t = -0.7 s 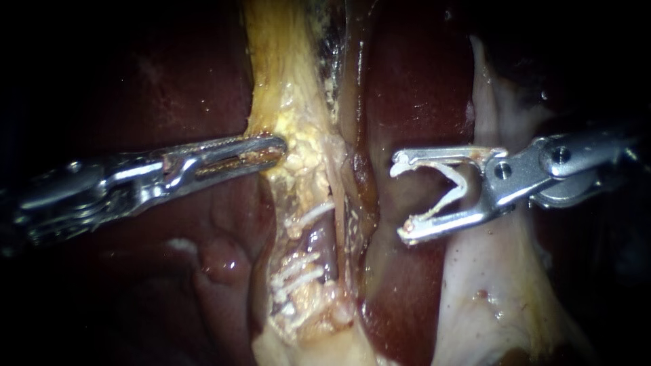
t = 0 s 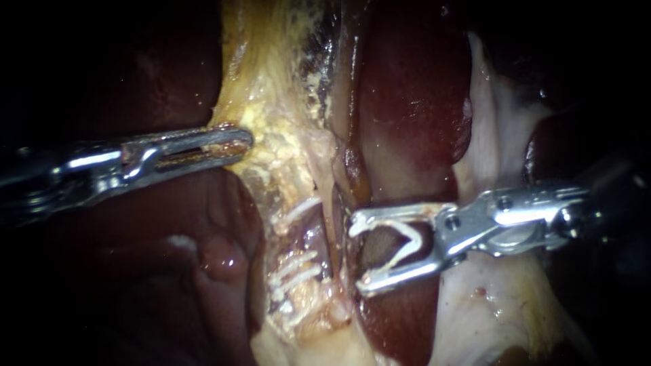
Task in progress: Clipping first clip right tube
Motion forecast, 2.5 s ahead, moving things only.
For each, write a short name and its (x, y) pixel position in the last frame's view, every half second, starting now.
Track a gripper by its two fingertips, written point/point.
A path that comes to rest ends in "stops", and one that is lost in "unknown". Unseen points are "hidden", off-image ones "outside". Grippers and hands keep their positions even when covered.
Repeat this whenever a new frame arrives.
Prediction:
white surgical clip: (390, 245) (366, 254) (358, 257) (348, 262) (337, 278) (325, 295)
yellowish gallbladder tissue: (280, 100) (273, 99) (267, 98) stops
left gripper: (250, 136)/(247, 150) (242, 142)/(239, 155) (231, 142)/(228, 155) stops
right gripper: (353, 217)/(359, 290) (334, 227)/(338, 292) (328, 232)/(331, 293) (319, 239)/(324, 296) (306, 258)/(314, 314) (294, 277)/(304, 332)

